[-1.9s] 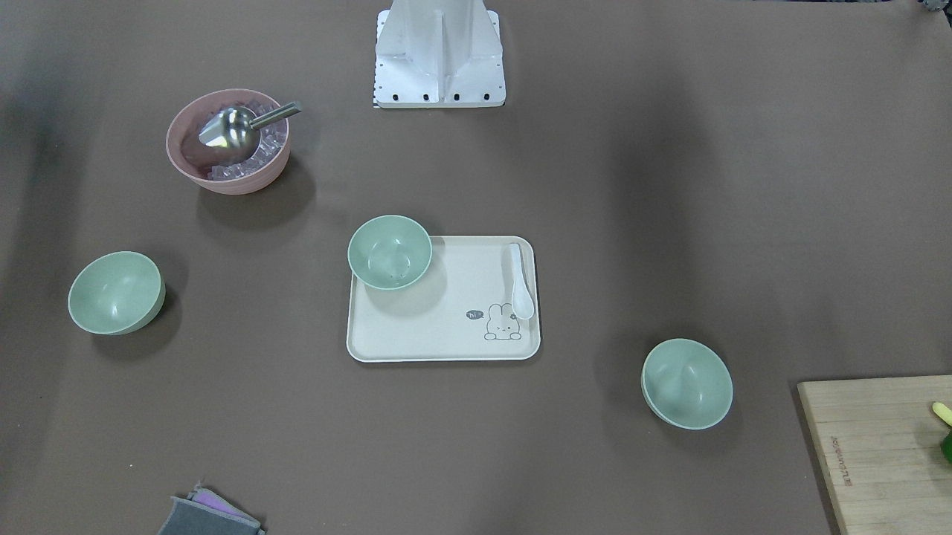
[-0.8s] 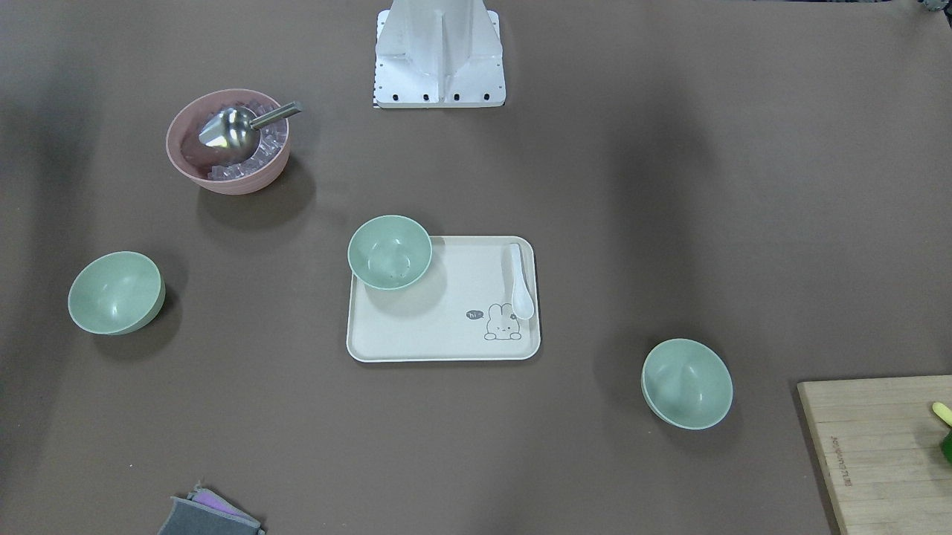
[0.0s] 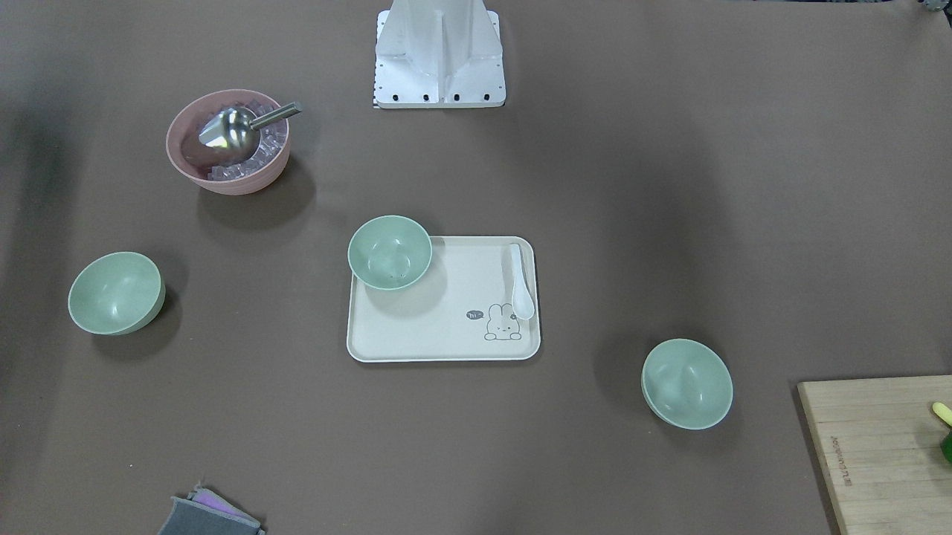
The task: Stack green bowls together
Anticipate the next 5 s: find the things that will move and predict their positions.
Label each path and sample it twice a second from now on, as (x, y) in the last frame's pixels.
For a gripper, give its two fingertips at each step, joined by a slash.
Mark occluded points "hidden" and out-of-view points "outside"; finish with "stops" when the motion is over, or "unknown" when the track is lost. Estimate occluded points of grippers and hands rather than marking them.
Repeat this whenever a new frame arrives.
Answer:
green bowl: (687, 383) (687, 383) (687, 383) (687, 383) (684, 383) (660, 371) (593, 325) (526, 278) (468, 244) (434, 238) (401, 232)
robot's left gripper: outside (902, 347)/(834, 321) (789, 376)/(729, 361) (748, 395)/(693, 386) (724, 392)/(705, 389) (711, 388)/(709, 388) (681, 356)/(678, 355) (596, 289)/(594, 289) (499, 237)/(497, 236) (452, 221)/(449, 221) (430, 222)/(428, 222)

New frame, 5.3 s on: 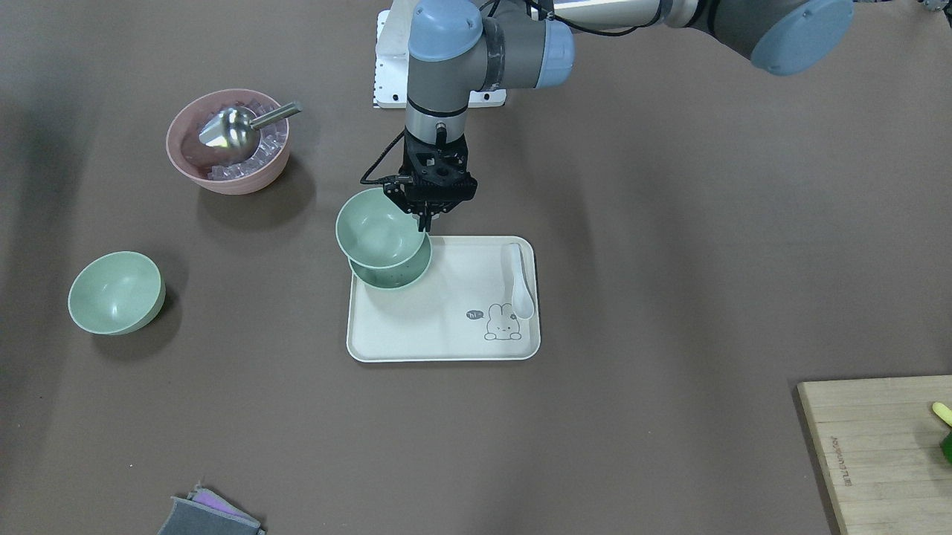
green bowl: (379, 229) (381, 238) (383, 247) stops
robot's left gripper: (425, 228)/(423, 228) (428, 237)/(426, 237) (428, 246)/(425, 246) (427, 246)/(425, 246) (424, 247)/(422, 247) (427, 249)/(425, 249) (427, 249)/(425, 249) (429, 248)/(419, 248) (447, 241)/(394, 238) (511, 226)/(454, 218) (689, 214)/(622, 200)

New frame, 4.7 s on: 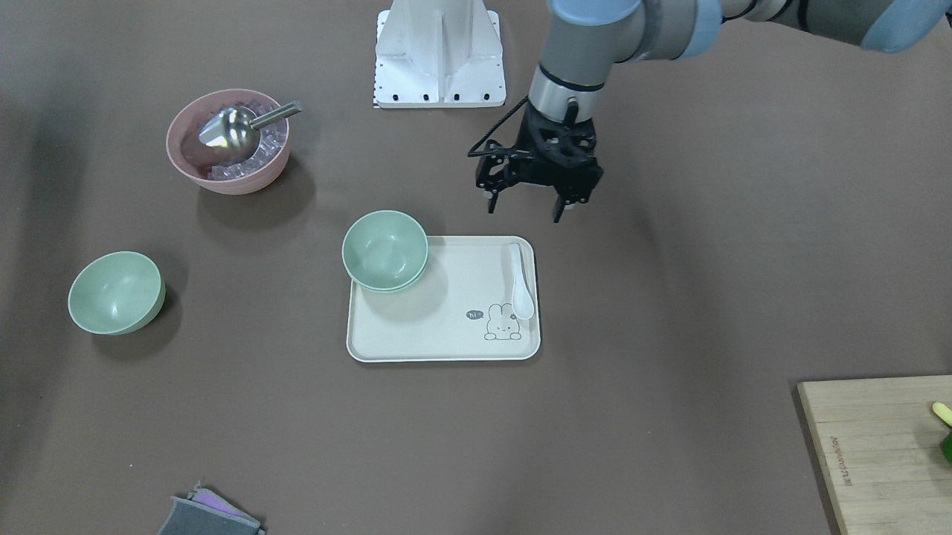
robot's left gripper: (553, 219)/(494, 210) (774, 219)/(702, 202) outside/(938, 208) outside stops
robot's right gripper: outside outside outside (42, 253)/outside (72, 284)/(10, 289) (94, 288)/(37, 292) (101, 290)/(66, 292) (100, 290)/(66, 291) (95, 289)/(66, 290) (80, 292)/(76, 293) (73, 319)/(69, 319)

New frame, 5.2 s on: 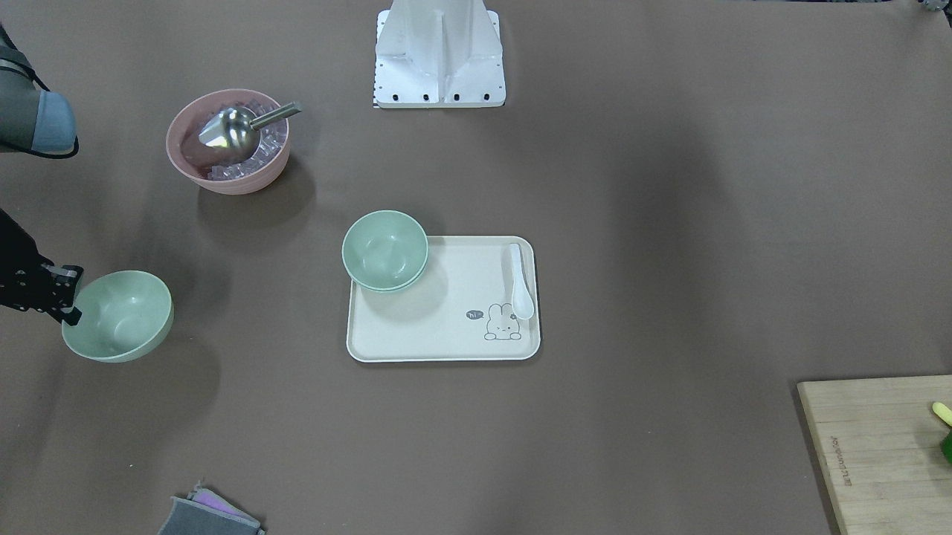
green bowl: (117, 317) (178, 325) (277, 294) (357, 257) (366, 250) (374, 242) (380, 239) (382, 241) (385, 243) stops
robot's right gripper: (80, 328)/(77, 328) (140, 332)/(137, 331) (271, 287)/(268, 287) (338, 254)/(335, 254) (350, 241)/(347, 241) (341, 247)/(339, 247) (343, 247)/(341, 247) (345, 249)/(342, 249) (344, 253)/(341, 253) (352, 255)/(349, 256) (352, 258)/(349, 258)

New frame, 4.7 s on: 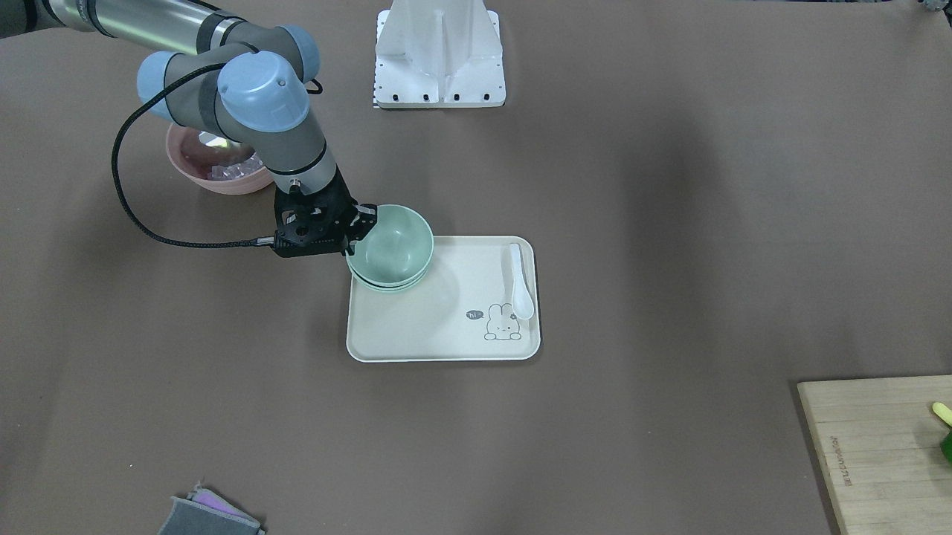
robot's right gripper: (354, 257)/(351, 257) (350, 258)/(347, 258) (351, 257)/(348, 258) (351, 257)/(349, 257) (353, 259)/(346, 260) (370, 254)/(336, 257) (350, 249)/(291, 255) (247, 273)/(184, 275) (105, 284)/(38, 284) outside outside

